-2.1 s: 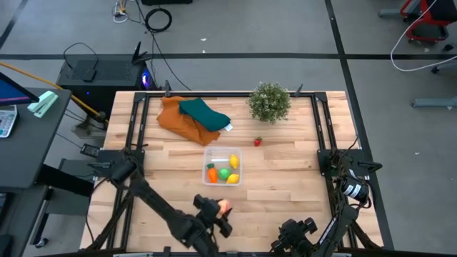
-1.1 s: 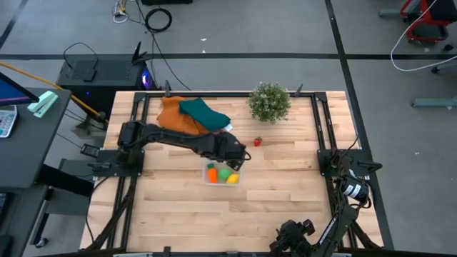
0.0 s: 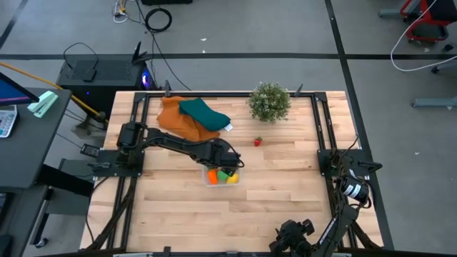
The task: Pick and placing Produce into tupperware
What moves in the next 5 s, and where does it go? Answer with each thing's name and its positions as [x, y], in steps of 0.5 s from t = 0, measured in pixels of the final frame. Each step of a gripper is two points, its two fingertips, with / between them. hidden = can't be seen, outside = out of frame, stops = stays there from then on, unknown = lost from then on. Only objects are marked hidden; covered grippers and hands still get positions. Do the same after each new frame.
robot's left gripper: [216, 157]/[226, 163] [225, 155]/[238, 164] [233, 140]/[243, 151] [239, 152]/[241, 166] [210, 144]/[213, 155] [181, 145]/[179, 152] [179, 151]/[177, 158] [180, 144]/[178, 151] stops
robot's right gripper: [276, 229]/[283, 224] [276, 228]/[283, 223] [273, 220]/[281, 215] [275, 180]/[283, 177] [284, 151]/[291, 149] [276, 141]/[283, 141] [272, 130]/[280, 132] [261, 136]/[269, 136] [254, 139]/[266, 138] [253, 141]/[264, 141] [251, 144]/[262, 143]

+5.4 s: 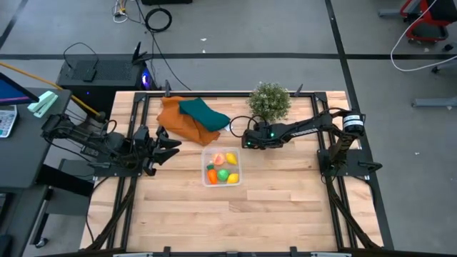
robot's right gripper: [251, 142]/[261, 142] [251, 143]/[261, 143] [252, 143]/[260, 143] [254, 143]/[258, 143] [252, 143]/[256, 143] [240, 143]/[244, 143] [229, 144]/[232, 142] [226, 152]/[230, 149] [224, 155]/[227, 152] [225, 164]/[228, 162] [224, 166]/[227, 163]

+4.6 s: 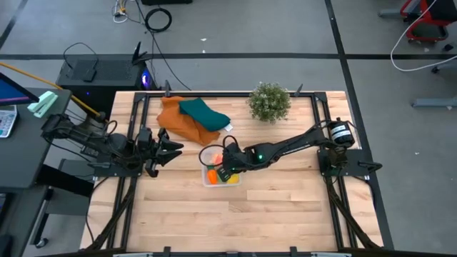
robot's left gripper: [183, 146]/[181, 152] [183, 146]/[181, 152] [183, 146]/[181, 152] [183, 146]/[181, 152] [183, 146]/[181, 152] [183, 144]/[181, 150] [183, 142]/[182, 148] [182, 139]/[182, 144] stops
robot's right gripper: [224, 165]/[227, 163] [224, 166]/[227, 164] [223, 168]/[227, 164] [224, 168]/[228, 164] [237, 155]/[240, 152] [269, 130]/[269, 129] [284, 126]/[284, 126] [294, 122]/[294, 122] [305, 120]/[305, 120] [295, 127]/[295, 127] [288, 133]/[288, 133]

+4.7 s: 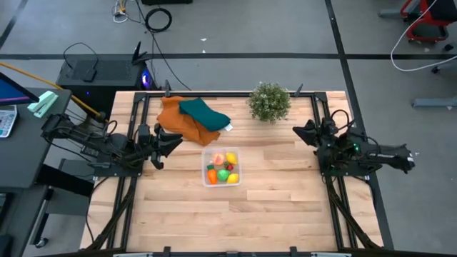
robot's left gripper: [182, 135]/[182, 140] [182, 136]/[183, 141] [182, 136]/[183, 141] [182, 136]/[182, 140] [164, 132]/[163, 135] [152, 139]/[152, 140] [148, 145]/[148, 145] [159, 153]/[159, 153] [170, 142]/[170, 142] [177, 150]/[177, 150] [178, 154]/[178, 154]

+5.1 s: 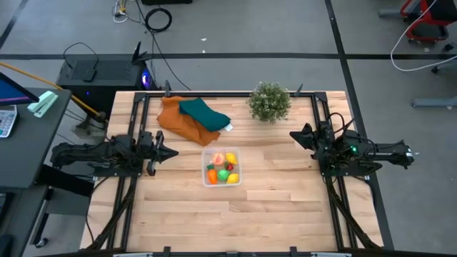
robot's right gripper: [290, 133]/[290, 133] [286, 151]/[286, 151] [285, 155]/[285, 155] stops

